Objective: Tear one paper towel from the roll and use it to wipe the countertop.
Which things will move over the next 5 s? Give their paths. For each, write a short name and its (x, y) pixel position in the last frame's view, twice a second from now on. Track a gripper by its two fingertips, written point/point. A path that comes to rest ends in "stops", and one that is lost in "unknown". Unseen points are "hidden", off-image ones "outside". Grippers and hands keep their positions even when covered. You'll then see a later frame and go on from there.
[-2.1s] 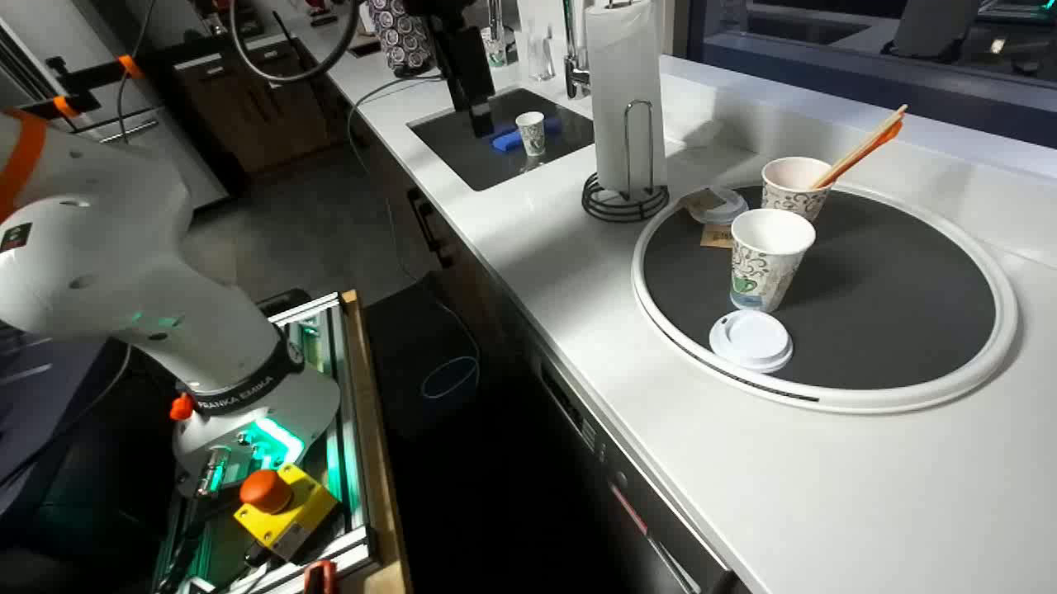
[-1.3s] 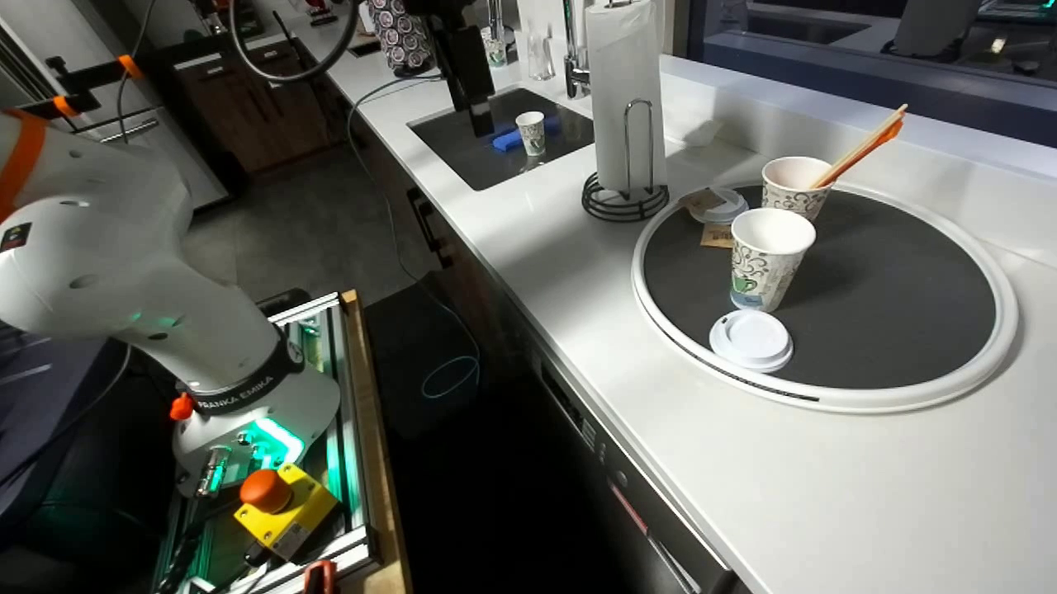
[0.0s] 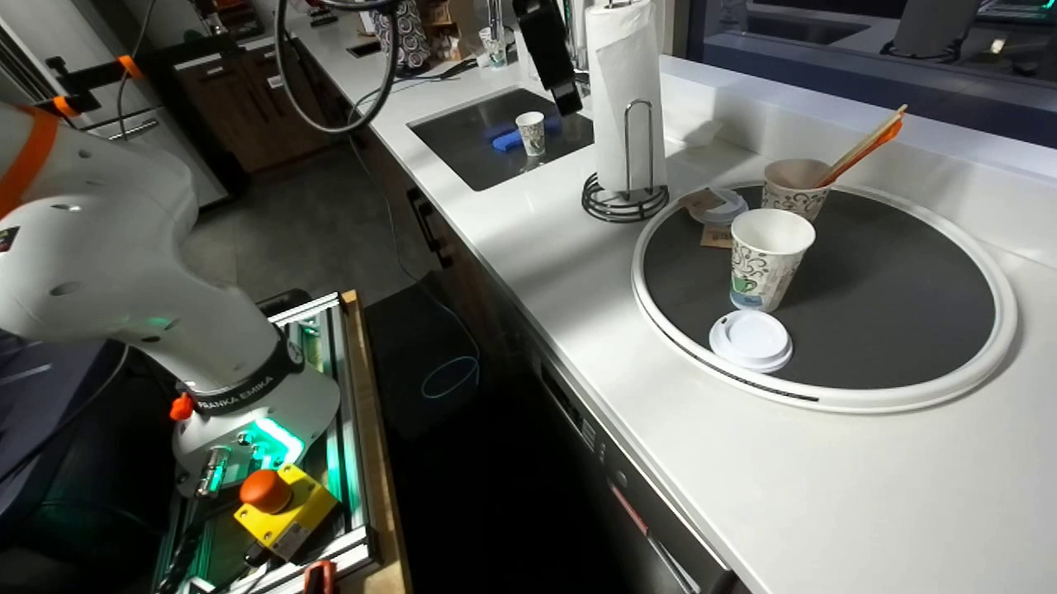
white paper towel sheet: (629, 104) (629, 104) (629, 104) (629, 104) (629, 104) (629, 104) (629, 98) (633, 98) (643, 102) (658, 112) (639, 121)
gripper: (573, 112)/(559, 66) (578, 59)/(558, 20) (606, 35)/(580, 4) (647, 53)/(619, 25) (644, 63)/(622, 41) (636, 70)/(631, 65) (645, 36)/(645, 36) outside (624, 55)/(624, 55) (609, 122)/(609, 121) (607, 158)/(607, 158)

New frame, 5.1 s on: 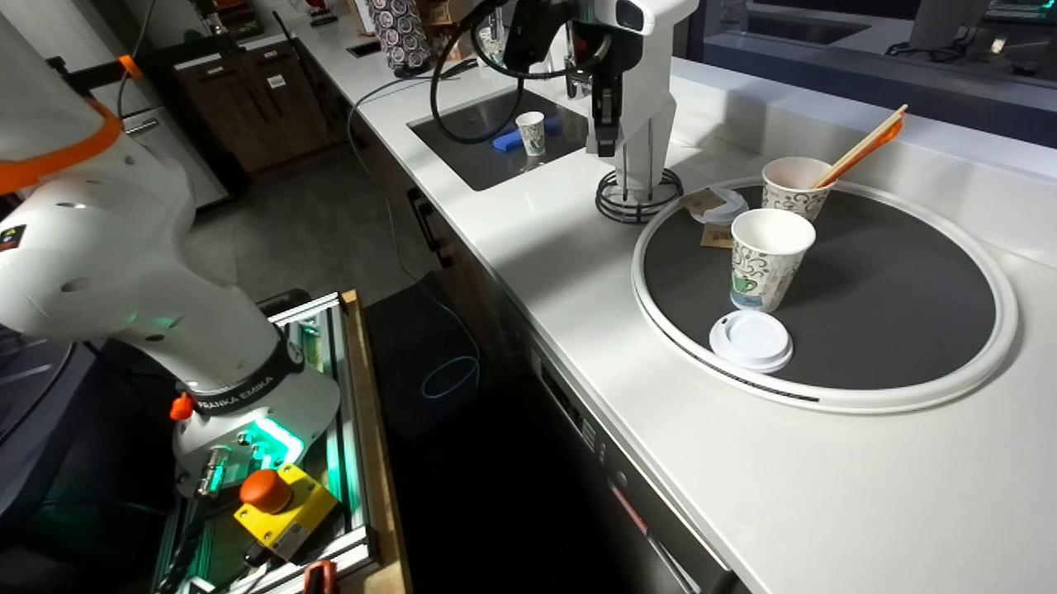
white paper towel sheet: (636, 122) (614, 168) (600, 252) (620, 268) (687, 140) (671, 125) (596, 123) (552, 142) (524, 181) (529, 212) (547, 214)
gripper: (607, 156)/(607, 156) (566, 228)/(567, 228) (512, 313)/(512, 313) (554, 219)/(555, 219) outside (640, 11)/(640, 10) (565, 30)/(565, 30) (517, 78)/(517, 77) (502, 160)/(502, 160) (510, 214)/(510, 213) (531, 218)/(531, 218)

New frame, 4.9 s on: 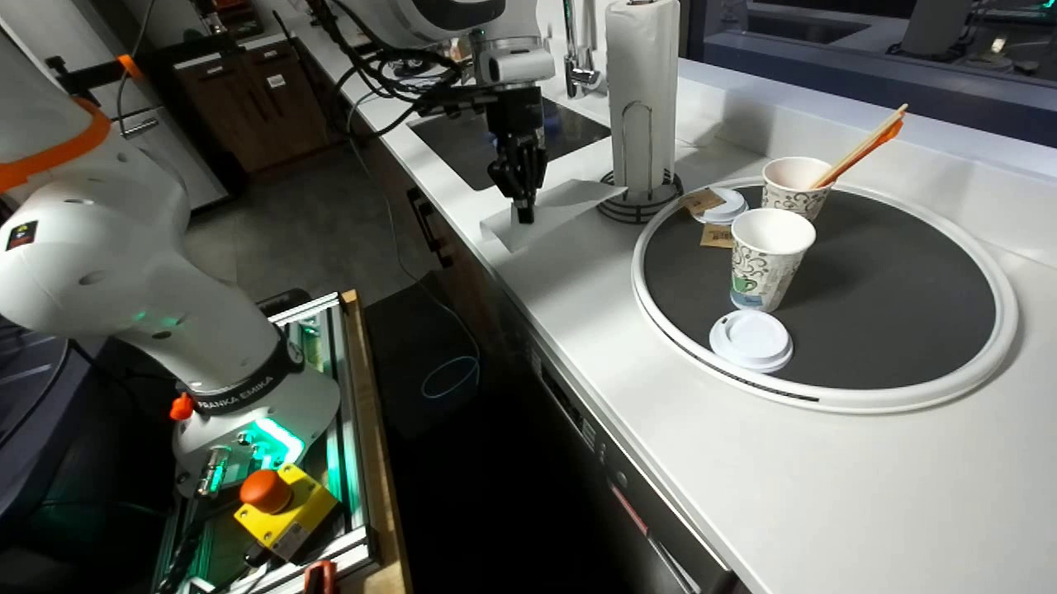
white paper towel sheet: (547, 214) (548, 212) (549, 210) (546, 217) (543, 226) (542, 225) (536, 242) (540, 295) (560, 359) (560, 343) (554, 297)
gripper: (529, 222)/(529, 222) (546, 177)/(547, 176) (535, 175)/(535, 174) (524, 222)/(525, 221) (529, 220)/(529, 219) (532, 213)/(533, 213) (528, 226)/(528, 225) (536, 279)/(537, 279) (562, 332)/(563, 332) (554, 295)/(555, 295) (524, 215)/(525, 215)

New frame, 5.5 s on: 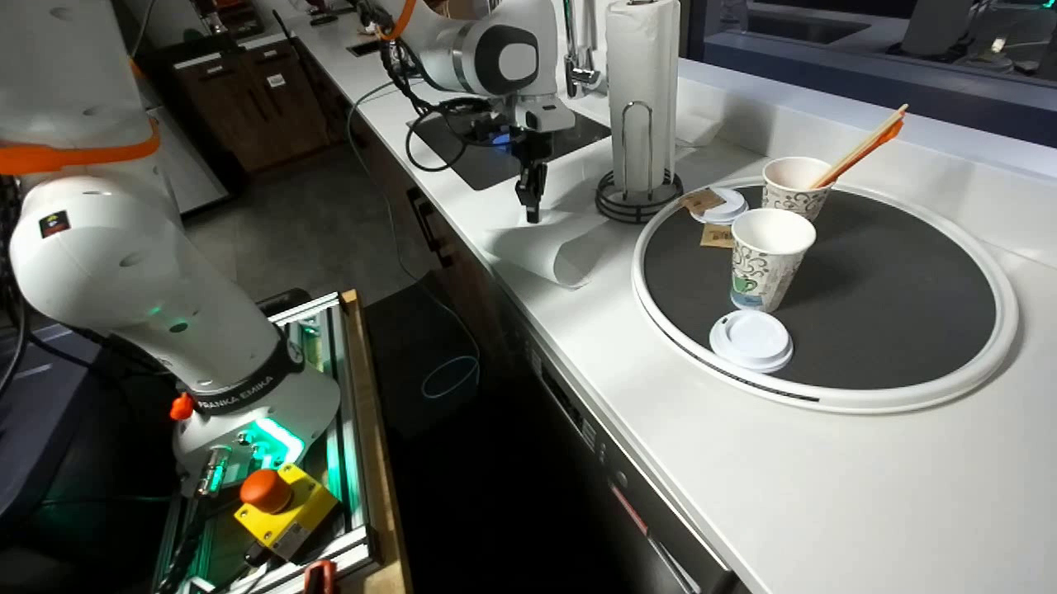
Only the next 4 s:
white paper towel sheet: (547, 249) (548, 264) (545, 295) (552, 300) (534, 244) (520, 237) (535, 233) (571, 200) (593, 180)
gripper: (533, 222)/(533, 222) (535, 232)/(535, 232) (541, 263)/(541, 263) (569, 242)/(569, 242) (519, 173)/(519, 172) (507, 181)/(507, 181) (525, 161)/(525, 161) (569, 100)/(569, 100) (562, 130)/(551, 134)

